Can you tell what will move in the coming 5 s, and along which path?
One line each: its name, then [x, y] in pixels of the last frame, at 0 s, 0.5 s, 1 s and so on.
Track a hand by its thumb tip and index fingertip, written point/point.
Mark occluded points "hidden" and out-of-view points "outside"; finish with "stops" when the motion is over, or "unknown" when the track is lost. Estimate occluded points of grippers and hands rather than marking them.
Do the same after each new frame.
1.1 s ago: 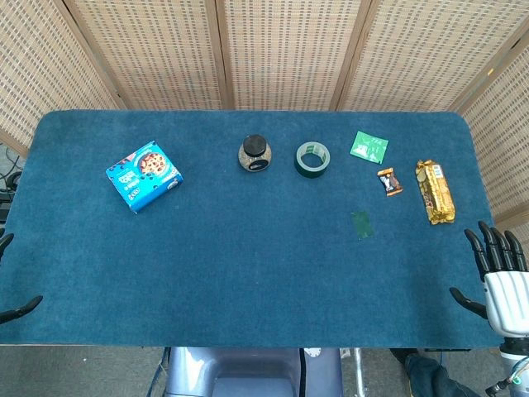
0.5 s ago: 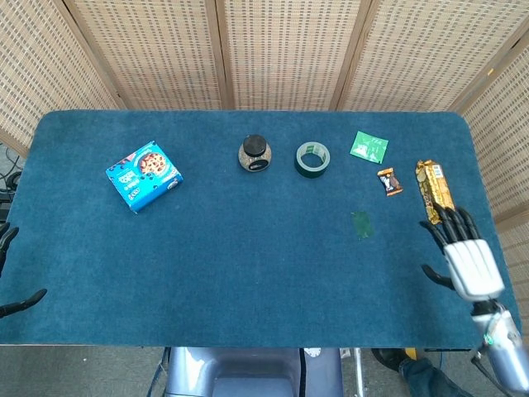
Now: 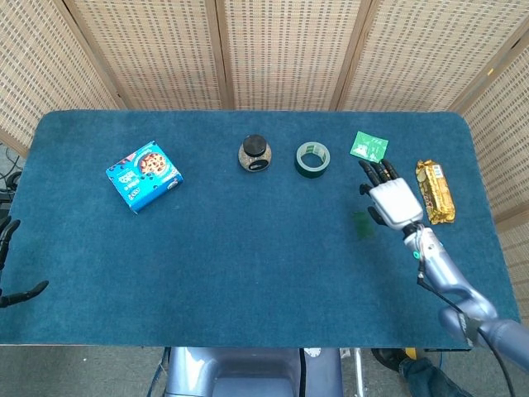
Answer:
left robot hand: [48, 282]/[19, 221] [47, 276]/[19, 216] [49, 275]/[22, 215] [51, 275]/[24, 215] [52, 275]/[26, 215] [53, 275]/[26, 216] stops
right robot hand: [369, 208]/[361, 192] [355, 213]/[346, 199] [354, 214]/[345, 201] [355, 214]/[349, 200] [355, 215]/[350, 204] stops

